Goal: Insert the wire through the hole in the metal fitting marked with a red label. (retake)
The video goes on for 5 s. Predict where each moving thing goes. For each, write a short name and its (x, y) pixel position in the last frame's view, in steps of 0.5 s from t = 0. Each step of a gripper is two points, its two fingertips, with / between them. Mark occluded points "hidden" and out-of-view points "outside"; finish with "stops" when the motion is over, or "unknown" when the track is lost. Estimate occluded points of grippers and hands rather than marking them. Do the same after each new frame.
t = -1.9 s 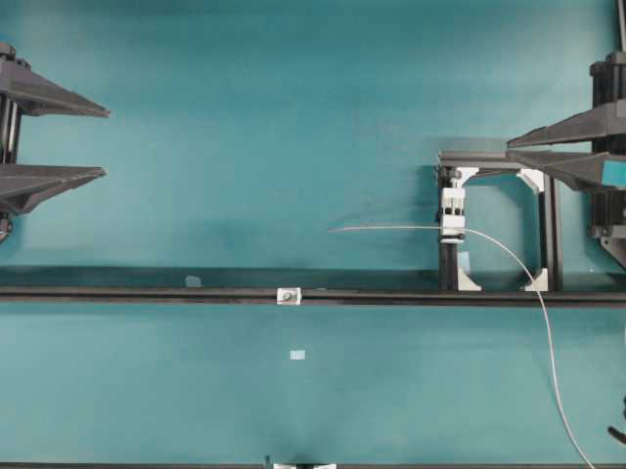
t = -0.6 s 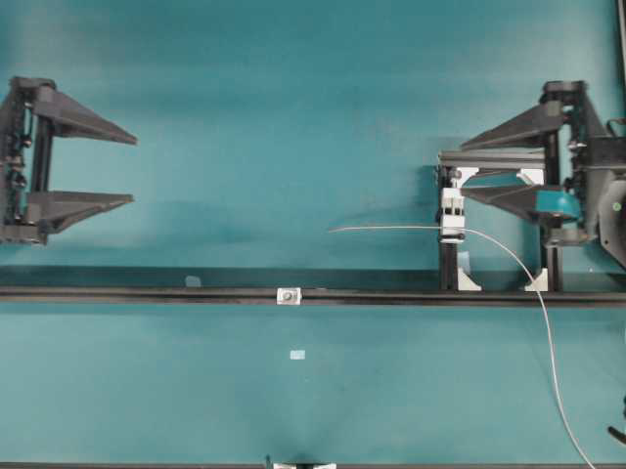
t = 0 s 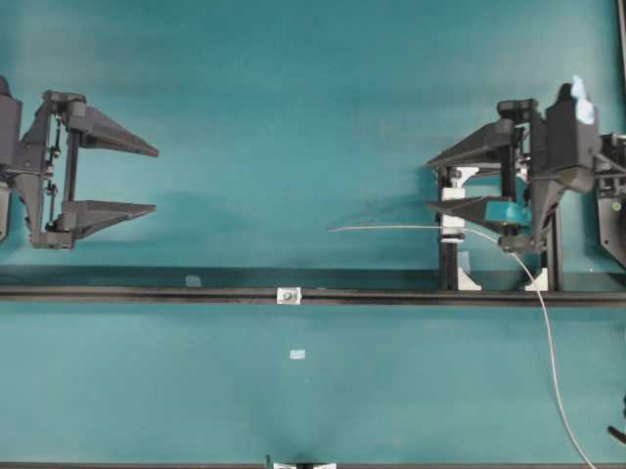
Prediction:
thin white wire: (523, 267) (523, 267) (523, 267) (523, 267) (523, 267) (523, 266) (523, 266) (523, 266) (500, 266) (499, 266) (502, 271)
robot's left gripper: (157, 165)/(154, 208) (164, 169)/(162, 211) (181, 178)/(180, 217) (190, 180)/(189, 219) (190, 180)/(190, 218) (190, 180)/(190, 218) (190, 180)/(190, 217) (190, 180)/(190, 217) (190, 173)/(189, 212) (179, 171)/(177, 211) (192, 213)/(186, 252)
robot's right gripper: (437, 210)/(438, 164) (403, 223)/(406, 181) (379, 235)/(382, 194) (367, 241)/(371, 201) (367, 241)/(371, 202) (368, 234)/(370, 208) (368, 222)/(368, 220) (367, 219)/(367, 218) (374, 209)/(375, 208) (381, 207)/(381, 205) (385, 225)/(385, 223)

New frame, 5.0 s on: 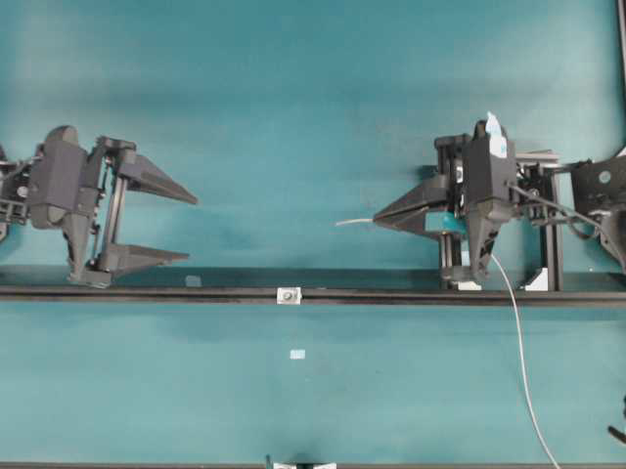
thin white wire: (502, 271) (493, 293) (485, 309) (483, 312) (481, 311) (478, 314) (475, 317) (470, 319) (462, 320) (457, 323) (447, 329)
robot's left gripper: (191, 212)/(186, 252) (211, 240)/(203, 278) (229, 259)/(219, 297) (238, 264)/(229, 301) (241, 265)/(231, 303) stops
robot's right gripper: (385, 224)/(385, 222) (380, 264)/(380, 262) (380, 299)/(380, 297) (373, 300)/(373, 298) (372, 298)/(372, 296) (369, 299)/(369, 297) (362, 304)/(362, 302) (355, 307)/(355, 305) (348, 300)/(348, 298) (342, 301)/(342, 299) (330, 300)/(330, 298)

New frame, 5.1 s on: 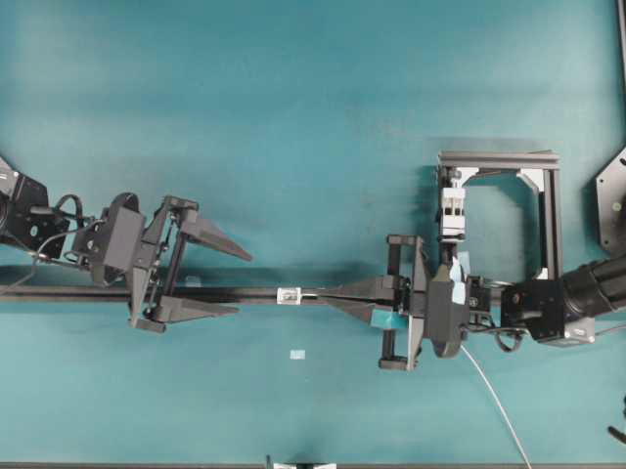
thin white wire: (445, 330) (439, 331) (437, 332) (434, 332) (432, 332) (432, 332) (432, 332) (433, 331) (428, 333) (408, 336) (376, 335)
robot's left gripper: (245, 266)/(236, 303) (246, 267)/(236, 304) (249, 268)/(239, 305) (260, 275)/(253, 305) (265, 283)/(262, 301) (265, 284)/(263, 298) (269, 293)/(269, 294) (269, 294)/(269, 294) (269, 294)/(269, 294) (234, 284)/(234, 284) (175, 275)/(175, 276)
robot's right gripper: (327, 300)/(328, 298) (319, 301)/(319, 299) (313, 302)/(313, 300) (311, 302)/(311, 300) (310, 302)/(310, 300) (310, 302)/(310, 300) (310, 302)/(310, 300) (311, 303)/(311, 301) (321, 325)/(324, 271) (328, 322)/(331, 268) (330, 321)/(333, 268)

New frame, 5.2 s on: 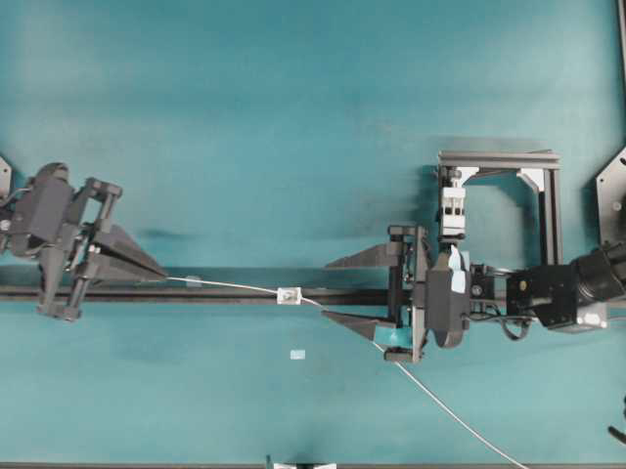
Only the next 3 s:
robot's left gripper: (162, 274)/(162, 274) (139, 271)/(139, 271) (144, 273)/(144, 274) (151, 251)/(137, 298) (156, 241)/(144, 288) (159, 228)/(150, 274) (164, 221)/(154, 269)
robot's right gripper: (330, 321)/(333, 268) (330, 321)/(333, 268) (330, 321)/(333, 268) (330, 321)/(333, 268) (333, 319)/(335, 265) (343, 299)/(347, 245) (344, 283)/(350, 229)

